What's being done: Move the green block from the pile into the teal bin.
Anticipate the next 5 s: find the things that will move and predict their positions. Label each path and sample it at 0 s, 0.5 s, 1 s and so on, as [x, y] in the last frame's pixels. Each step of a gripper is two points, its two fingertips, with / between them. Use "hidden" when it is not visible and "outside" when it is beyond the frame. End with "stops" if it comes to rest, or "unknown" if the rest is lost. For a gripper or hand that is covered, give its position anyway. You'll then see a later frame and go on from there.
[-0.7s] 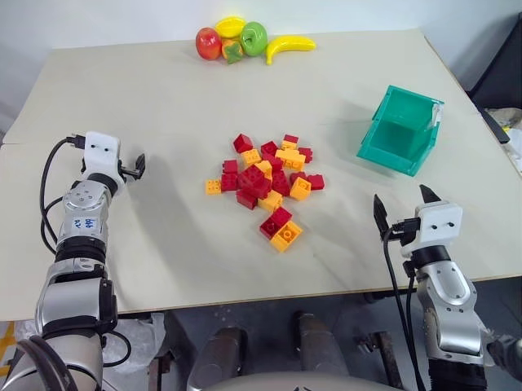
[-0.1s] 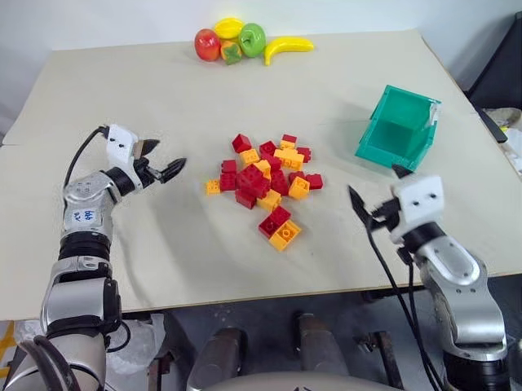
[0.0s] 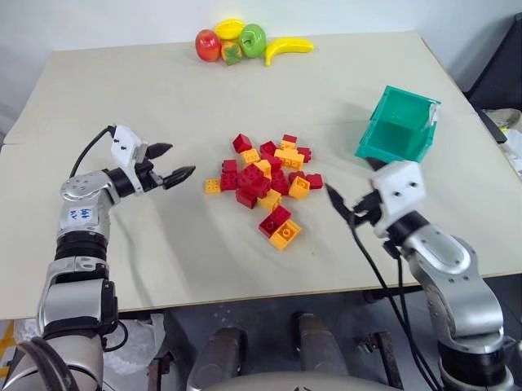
green block: hidden hidden hidden [254, 185] [256, 185] [257, 184] [250, 186] [242, 192] [256, 183] [283, 160] [355, 133]
yellow block: [299, 188] [299, 187] [305, 187] [368, 218] [412, 236] [414, 237] hidden hidden hidden [411, 235] [415, 236]
small yellow block: [263, 169] hidden hidden [312, 143] [329, 146] hidden hidden [319, 141] hidden hidden [333, 144]
red block: [250, 177] hidden hidden hidden [356, 173] hidden hidden [342, 167] [345, 169] [350, 172] [354, 172]
red block: [259, 187] hidden hidden [322, 200] [323, 200] [324, 200] [319, 198] hidden hidden [321, 198] [323, 199]
red block: [246, 198] [245, 198] [243, 199] [244, 198] [247, 198] [247, 197] [241, 198] [228, 208] [222, 210] [221, 202] [223, 200]
yellow block: [269, 200] hidden hidden [267, 199] [269, 199] [270, 198] [265, 199] [258, 201] [262, 201] [273, 201] [279, 201]
left gripper: [173, 146]/[196, 167] [185, 163]/[197, 192] [196, 173]/[202, 207] [202, 173]/[209, 207] [206, 171]/[212, 205] [208, 169]/[214, 202] [208, 172]/[214, 205] [205, 174]/[213, 208] [212, 176]/[220, 210] [226, 178]/[233, 212] [240, 170]/[250, 202]
right gripper: [325, 183]/[366, 158] [269, 182]/[287, 169] [239, 177]/[243, 172] [287, 160]/[291, 156] [355, 187]/[372, 165] [304, 183]/[325, 154] [255, 186]/[261, 156] [236, 210]/[233, 179] [247, 204]/[248, 173] [274, 175]/[283, 147] [340, 152]/[358, 125]

